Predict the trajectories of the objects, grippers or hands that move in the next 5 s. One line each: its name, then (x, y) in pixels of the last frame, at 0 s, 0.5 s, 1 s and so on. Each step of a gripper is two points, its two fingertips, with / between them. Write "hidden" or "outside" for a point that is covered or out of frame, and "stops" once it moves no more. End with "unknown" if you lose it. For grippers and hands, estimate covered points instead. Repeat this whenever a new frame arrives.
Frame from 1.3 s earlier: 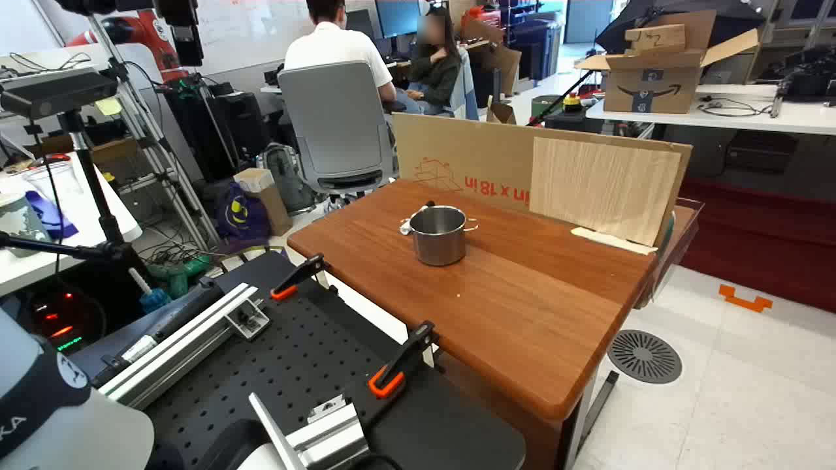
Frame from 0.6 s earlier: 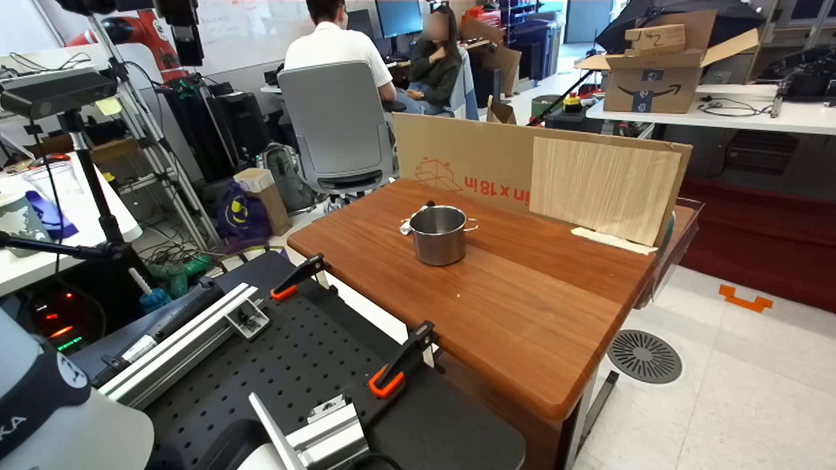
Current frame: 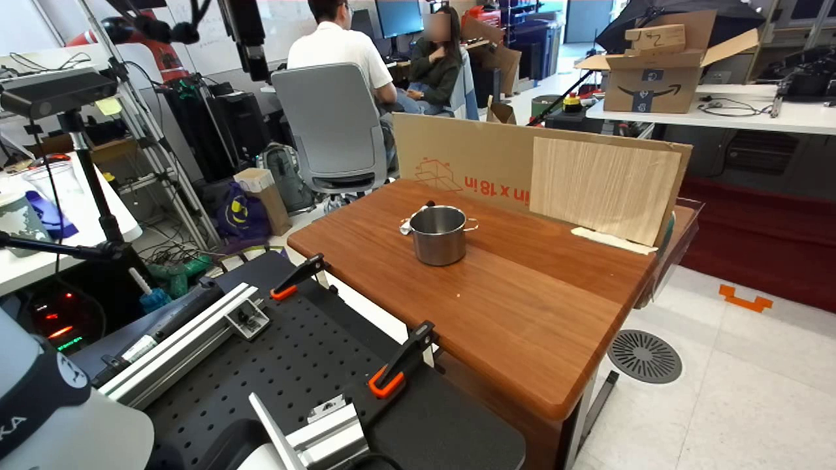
white marker with black cap: (418, 217) (418, 217) (418, 217) (418, 217) (418, 217) (418, 217) (418, 217) (414, 213) (414, 213) (411, 198) (408, 180)
gripper: (264, 79)/(255, 72) (348, 98)/(327, 92) (405, 120)/(379, 113) (427, 157)/(400, 148) (440, 184)/(414, 174) (441, 202)/(416, 192) (442, 214)/(420, 205) (438, 209)/(429, 206) (436, 207)/(430, 205) (431, 199)/(425, 197) (430, 172)/(425, 170)

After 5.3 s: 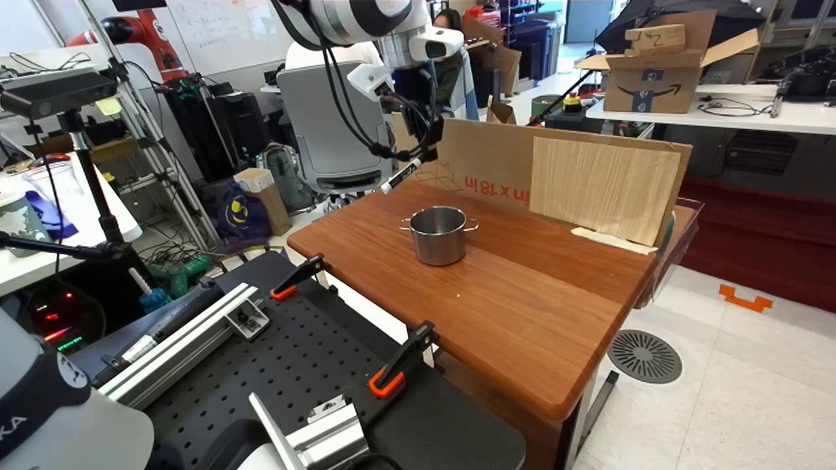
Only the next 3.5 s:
white marker with black cap: (406, 171) (424, 167) (439, 167) (440, 178) (443, 195) (447, 212) (447, 220) (445, 222)
gripper: (433, 159)/(429, 156) (450, 149)/(446, 145) (473, 140)/(469, 136) (465, 155)/(461, 150) (466, 178)/(463, 173) (472, 193)/(470, 188) (474, 201)/(467, 189) (468, 202)/(459, 180)

